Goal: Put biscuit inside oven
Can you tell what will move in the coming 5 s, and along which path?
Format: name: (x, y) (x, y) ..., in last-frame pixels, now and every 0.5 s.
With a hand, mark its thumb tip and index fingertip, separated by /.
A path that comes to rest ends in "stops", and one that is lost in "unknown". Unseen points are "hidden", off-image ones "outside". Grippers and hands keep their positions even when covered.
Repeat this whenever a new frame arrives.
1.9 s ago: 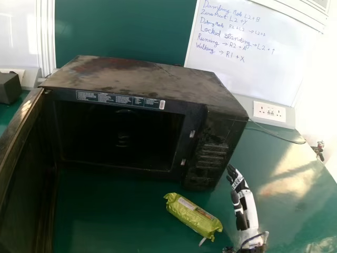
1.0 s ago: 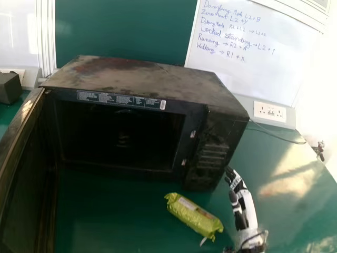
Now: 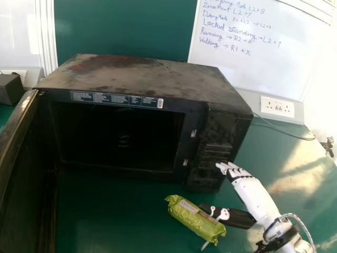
right robot hand: (200, 206)/(216, 164) (195, 210)/(214, 168) (189, 218)/(208, 176) (181, 223)/(200, 182) (177, 224)/(196, 185) (177, 222)/(195, 188) (179, 223)/(197, 192) (179, 227)/(197, 196) (176, 231)/(193, 200) (174, 232)/(193, 203) (176, 230)/(192, 202)

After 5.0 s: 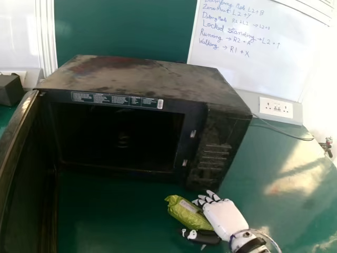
green biscuit packet: (194, 219) (195, 218) (196, 219) (196, 219) (195, 220) (192, 221) (191, 216) (178, 212) (163, 202) (145, 193) (130, 181)
right robot hand: (176, 230)/(192, 202) (179, 228)/(200, 204) (180, 219)/(201, 208) (180, 219)/(201, 208) (180, 220)/(200, 209) (178, 219)/(199, 209) (177, 214)/(198, 203) (164, 207)/(186, 197) (151, 195)/(172, 187) (134, 184)/(155, 177) (120, 171)/(141, 167)

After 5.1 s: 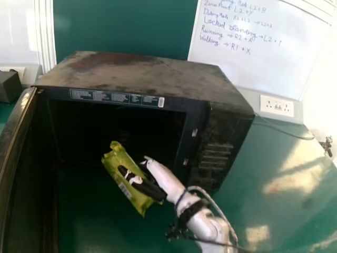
green biscuit packet: (128, 178) (126, 165) (130, 155) (131, 150) (131, 145) (132, 140) (133, 137) (133, 140) (133, 142) (133, 144) (132, 144)
right robot hand: (118, 168)/(139, 164) (115, 155)/(136, 152) (119, 145)/(140, 145) (119, 140)/(139, 140) (119, 135)/(139, 135) (119, 130)/(139, 130) (120, 127)/(140, 127) (120, 130)/(140, 129) (119, 134)/(139, 131) (118, 136)/(138, 133) (116, 140)/(137, 131)

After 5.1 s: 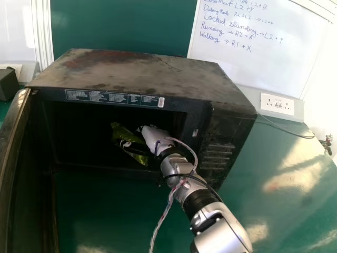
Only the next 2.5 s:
green biscuit packet: (131, 144) (132, 146) (132, 149) (134, 152) (134, 152) (130, 152)
right robot hand: (115, 141)/(136, 130) (116, 144)/(135, 130) (117, 148)/(133, 131) (122, 172)/(140, 143) (124, 176)/(141, 142) (135, 185)/(148, 142)

